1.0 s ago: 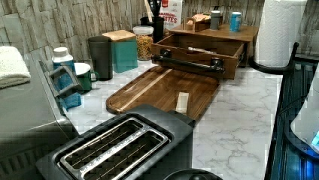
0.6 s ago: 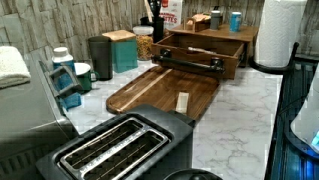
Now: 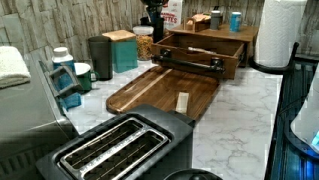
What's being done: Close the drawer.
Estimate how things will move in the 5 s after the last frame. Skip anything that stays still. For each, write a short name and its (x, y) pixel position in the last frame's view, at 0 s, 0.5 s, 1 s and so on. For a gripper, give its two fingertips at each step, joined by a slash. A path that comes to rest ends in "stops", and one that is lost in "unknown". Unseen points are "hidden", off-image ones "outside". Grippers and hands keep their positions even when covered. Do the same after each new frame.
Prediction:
wooden drawer with black handle: (197, 56) (197, 56) (197, 56) (197, 56) (198, 55) (200, 54) (204, 52) (207, 49) stops
black robot gripper: (155, 27)/(157, 26) (160, 45)/(163, 44) (165, 63)/(168, 62) (168, 72)/(171, 71) (171, 71)/(174, 70) (176, 67)/(179, 66) (183, 61)/(186, 61) (190, 56)/(193, 55) stops

